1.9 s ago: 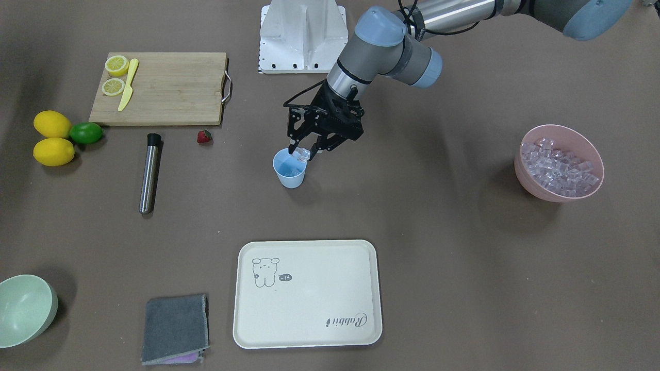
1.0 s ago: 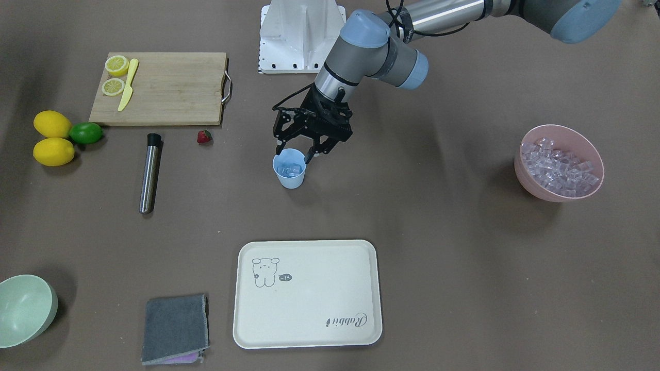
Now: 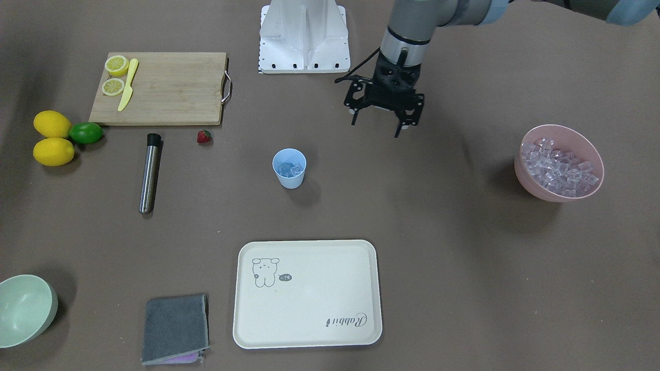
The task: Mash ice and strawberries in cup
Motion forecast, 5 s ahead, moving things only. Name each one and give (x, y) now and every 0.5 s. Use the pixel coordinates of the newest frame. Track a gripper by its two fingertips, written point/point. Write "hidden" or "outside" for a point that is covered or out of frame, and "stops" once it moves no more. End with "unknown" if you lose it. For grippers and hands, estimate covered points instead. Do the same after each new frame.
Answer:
robot's left gripper: (397, 135)/(359, 123) (532, 132)/(488, 118) (658, 125)/(610, 113) outside/(641, 110) outside/(641, 112) stops
robot's right gripper: outside outside outside (86, 142)/(47, 144) (173, 153)/(134, 155) (200, 150)/(162, 153) (213, 140)/(178, 141) (219, 135)/(184, 135) (221, 136)/(188, 136) (220, 137)/(189, 137) (213, 137)/(200, 137)

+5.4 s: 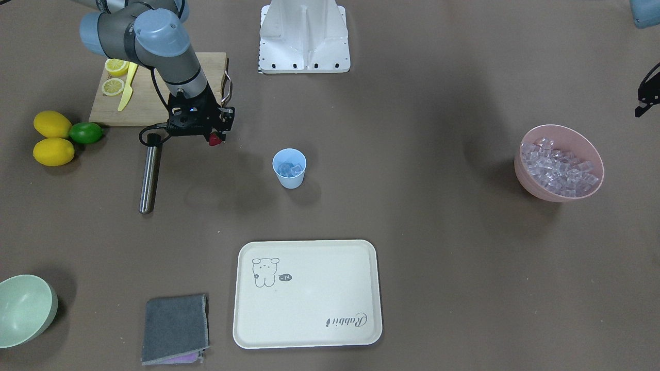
red strawberry: (216, 139) (236, 150) (259, 156) (282, 162) (290, 164) stops
robot's left gripper: outside/(639, 115) outside/(638, 115) outside/(635, 115) outside/(634, 115) outside/(634, 117) outside/(634, 118) outside/(634, 119) outside/(634, 119) outside/(635, 116) outside/(647, 104) outside/(653, 102)
robot's right gripper: (223, 139)/(211, 140) (246, 151)/(232, 152) (280, 169)/(265, 169) (292, 164)/(279, 163) (299, 158)/(279, 157) (300, 148)/(263, 144) (253, 153)/(213, 143) (169, 163)/(122, 158) (114, 165)/(66, 166) (102, 164)/(57, 162) (131, 168)/(90, 167)

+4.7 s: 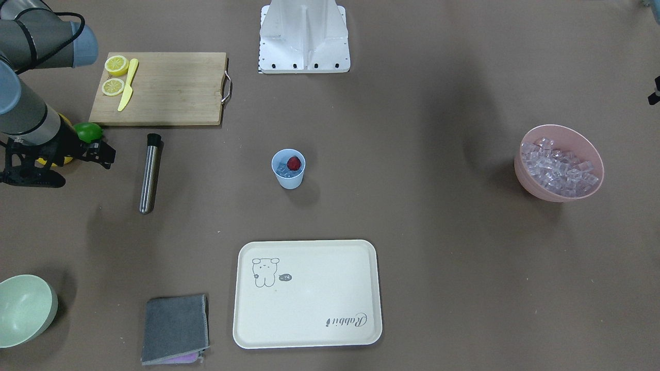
steel muddler with black tip: (151, 173) (151, 173) (151, 173) (151, 173) (151, 173) (151, 173) (151, 173) (152, 172) (157, 163) (163, 151) (168, 140)
robot's right gripper: (108, 165)/(65, 163) (144, 175)/(104, 175) (158, 194)/(119, 194) (161, 193)/(123, 193) (162, 191)/(129, 191) (163, 190)/(132, 190) (163, 189)/(134, 189) (160, 187)/(141, 188) (160, 185)/(149, 186) (160, 180)/(148, 181) (168, 152)/(154, 156)

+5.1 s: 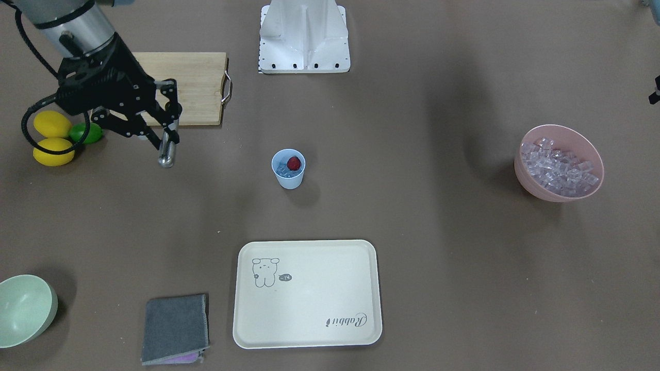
steel muddler with black tip: (169, 137) (210, 134) (251, 130) (291, 127) (288, 146) (287, 148) (290, 137) (292, 127) stops
robot's right gripper: (178, 142)/(164, 148) (245, 113)/(232, 121) (295, 106)/(284, 115) (300, 119)/(290, 128) (293, 141)/(283, 149) (291, 149)/(282, 157) (302, 125)/(292, 133) (297, 123)/(286, 132) (287, 152)/(277, 160) (294, 137)/(284, 146) (298, 127)/(287, 137)

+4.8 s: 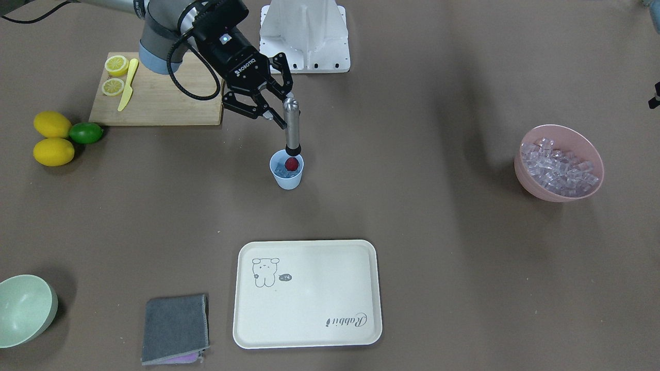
steel muddler with black tip: (292, 128) (289, 133) (286, 138) (284, 143) (240, 134) (195, 124) (166, 143) (140, 160) (149, 160) (144, 170) (138, 180)
robot's right gripper: (298, 122)/(287, 131) (292, 152)/(282, 161) (291, 153)/(281, 161) (290, 137)/(278, 146) (253, 134)/(239, 139) (196, 137)/(183, 138) (153, 159)/(141, 159) (144, 174)/(132, 174) (154, 174)/(143, 174) (154, 179)/(143, 179) (143, 194)/(131, 194)

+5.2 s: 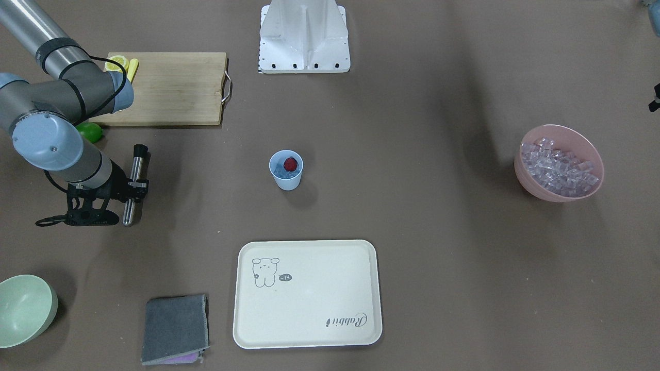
robot's right gripper: (139, 199)/(127, 199) (143, 200)/(119, 200) (137, 203)/(96, 203) (81, 197)/(33, 199) outside outside outside outside outside outside outside

